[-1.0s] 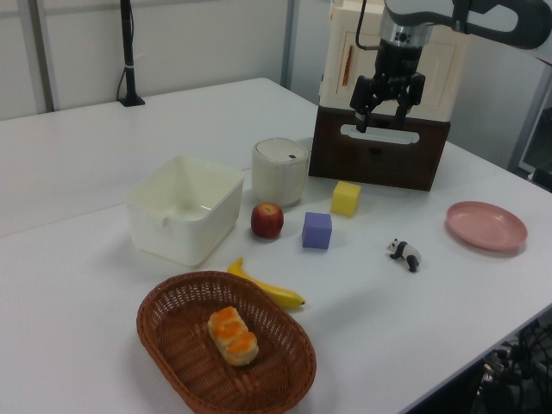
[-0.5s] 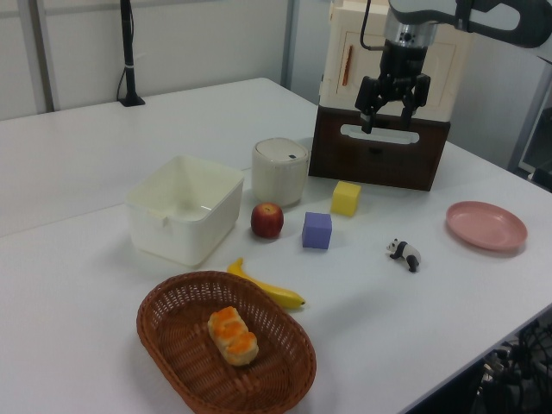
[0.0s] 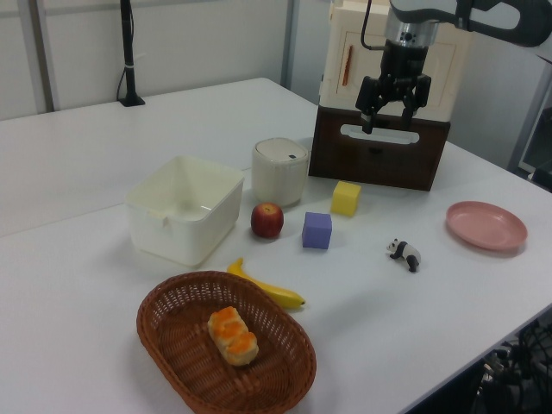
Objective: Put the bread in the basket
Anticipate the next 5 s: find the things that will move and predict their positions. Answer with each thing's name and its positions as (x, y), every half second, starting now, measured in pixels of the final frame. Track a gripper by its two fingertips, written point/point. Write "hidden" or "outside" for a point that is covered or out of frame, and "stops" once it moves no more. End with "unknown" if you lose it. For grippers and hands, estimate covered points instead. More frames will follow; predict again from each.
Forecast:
gripper: (403, 129)/(368, 134) (397, 140)/(362, 145) (391, 140)/(357, 145) (363, 189)/(331, 198) (358, 222)/(327, 233) (348, 233)/(332, 239) (336, 238)/(331, 239) (299, 251)/(293, 254) (265, 280)/(258, 284) (257, 295)/(241, 307) (266, 283)/(231, 310)

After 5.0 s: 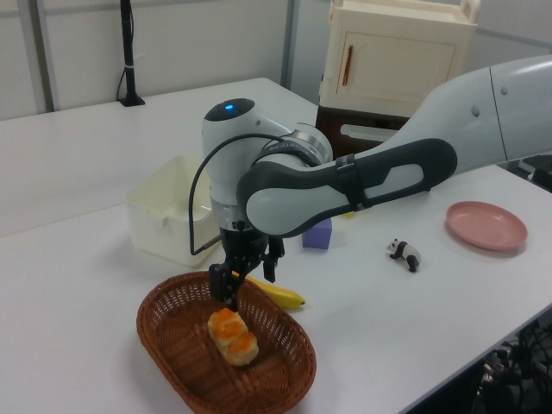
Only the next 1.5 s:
gripper: (266, 283)/(230, 311) (273, 266)/(237, 291) (333, 184)/(295, 199) (377, 149)/(339, 156)

